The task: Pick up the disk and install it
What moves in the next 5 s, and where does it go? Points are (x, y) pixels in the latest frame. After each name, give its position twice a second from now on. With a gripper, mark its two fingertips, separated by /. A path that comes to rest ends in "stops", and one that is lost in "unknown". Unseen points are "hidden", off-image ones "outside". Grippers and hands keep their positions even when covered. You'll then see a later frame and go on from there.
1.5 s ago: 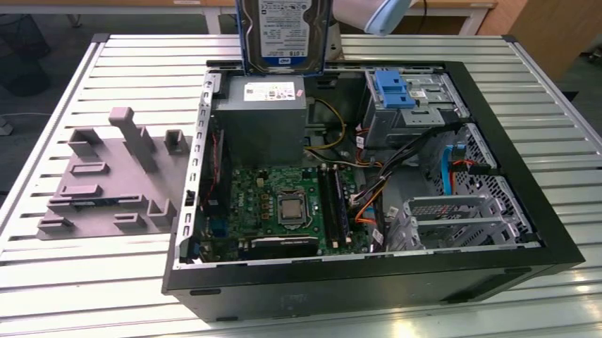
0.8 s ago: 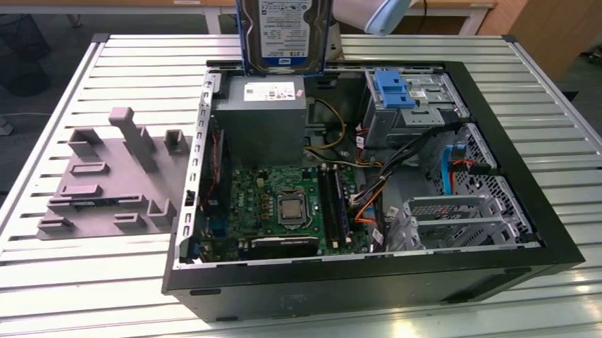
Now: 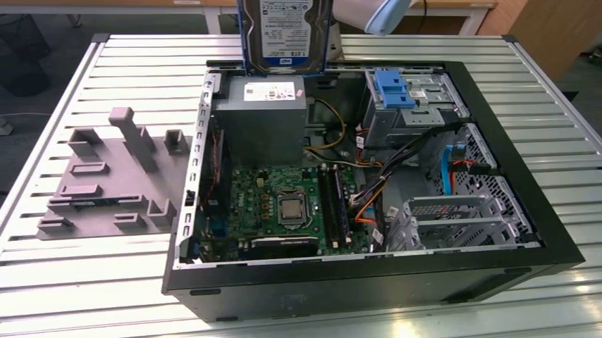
hard disk in blue caddy: (285, 20) (291, 19) (296, 19) (301, 19) (303, 19) (303, 19) (306, 20) (309, 21) (312, 23) (315, 24) (317, 28)

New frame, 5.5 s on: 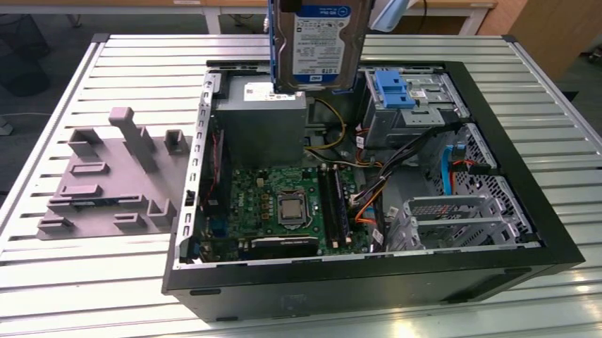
hard disk in blue caddy: (318, 35) (319, 38) (320, 41) (321, 44) (321, 45) (322, 46) (322, 47) stops
black two-finger gripper: (290, 10)/(290, 5) (290, 14)/(290, 8) (291, 17)/(291, 12) (291, 21)/(291, 15) (292, 22)/(292, 17) (292, 23)/(292, 18) (292, 24)/(292, 19) (293, 26)/(293, 20) stops

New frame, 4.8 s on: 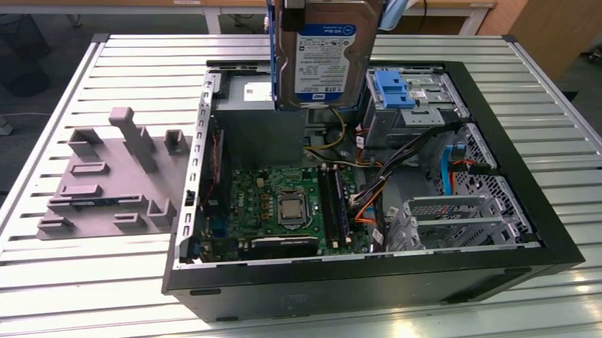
hard disk in blue caddy: (324, 51) (324, 52) (324, 52) (325, 54) (325, 54) (326, 55) (327, 60) (328, 64) (329, 69) (330, 73) (330, 75)
black two-finger gripper: (293, 30)/(293, 24) (293, 31)/(293, 25) (293, 32)/(293, 26) (293, 33)/(293, 27) (293, 34)/(293, 28) (294, 36)/(294, 30) (294, 41)/(294, 35) (295, 46)/(295, 40) (295, 51)/(295, 45) (296, 56)/(296, 51) (296, 58)/(296, 52)

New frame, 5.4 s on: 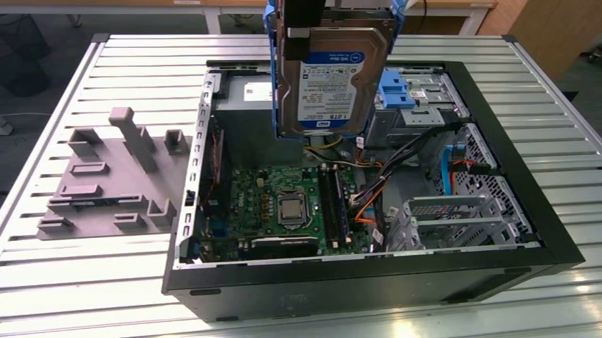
hard disk in blue caddy: (330, 75) (331, 79) (332, 82) (333, 86) (334, 90) (336, 93) (344, 94) (354, 96) (362, 98) (365, 103) (366, 104)
black two-finger gripper: (296, 58)/(296, 53) (297, 62)/(297, 57) (298, 67)/(298, 61) (298, 71)/(298, 65) (299, 75)/(299, 69) (300, 79)/(300, 73) (310, 81)/(310, 74) (321, 83)/(321, 76) (330, 86)/(329, 79) (333, 90)/(332, 84) (334, 92)/(333, 85)

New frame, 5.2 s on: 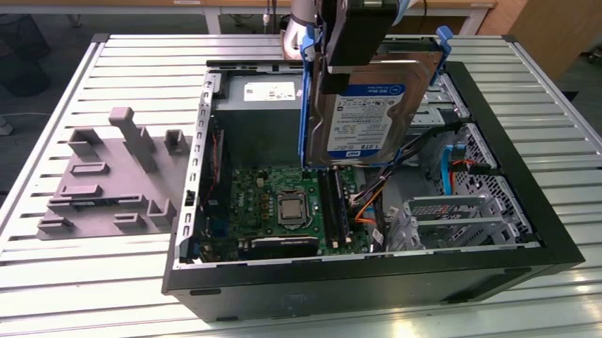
hard disk in blue caddy: (366, 104) (366, 105) (367, 105) (371, 106) (380, 109) (385, 115) (392, 119) (401, 123) (415, 129) (429, 134) (443, 140)
black two-finger gripper: (334, 92)/(333, 85) (334, 92)/(333, 86) (335, 93)/(334, 86) (340, 94)/(338, 87) (350, 97)/(348, 91) (354, 104)/(352, 97) (361, 108)/(359, 102) (371, 113)/(369, 106) (388, 120)/(386, 113) (405, 127)/(402, 120) (422, 134)/(419, 126)

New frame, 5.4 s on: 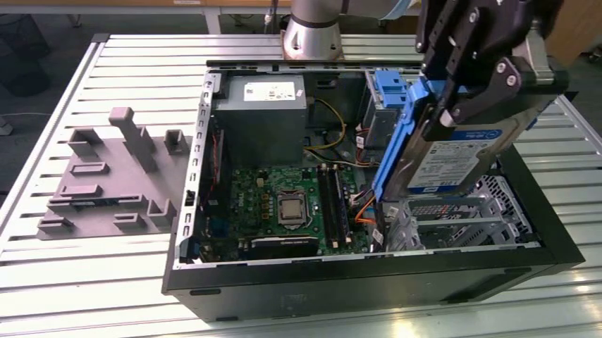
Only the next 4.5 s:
hard disk in blue caddy: (454, 145) (459, 146) (464, 149) (473, 152) (481, 154) (481, 154) (481, 154) (483, 155) (489, 157) (492, 159)
black two-finger gripper: (435, 139)/(432, 131) (441, 141)/(438, 134) (447, 145)/(444, 137) (457, 149)/(453, 141) (466, 151)/(461, 144) (466, 151)/(461, 144) (466, 151)/(461, 144) (468, 152)/(463, 144) (475, 155)/(470, 147) (479, 157)/(474, 149)

